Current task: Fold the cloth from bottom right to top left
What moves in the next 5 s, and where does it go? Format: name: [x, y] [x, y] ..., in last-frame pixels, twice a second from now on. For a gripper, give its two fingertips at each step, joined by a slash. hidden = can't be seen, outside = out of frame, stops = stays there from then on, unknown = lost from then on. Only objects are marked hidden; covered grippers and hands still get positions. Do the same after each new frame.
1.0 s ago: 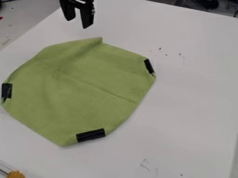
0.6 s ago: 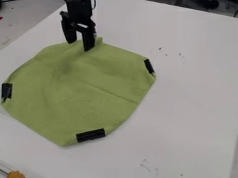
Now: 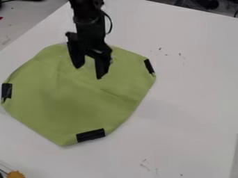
green cloth: [77, 88] [77, 88] [77, 88] [77, 88] [77, 88] [77, 88] [76, 87] [75, 84] [75, 77] [70, 70] [68, 68]
black robot gripper: [78, 67]/[100, 78] [80, 99]/[106, 112] [80, 111]/[106, 124] [75, 118]/[101, 132] [74, 125]/[99, 137] [76, 132]/[98, 142] [82, 131]/[94, 137] [86, 117]/[91, 119] [78, 87]/[83, 89] [67, 77]/[71, 79] [54, 49]/[71, 57]

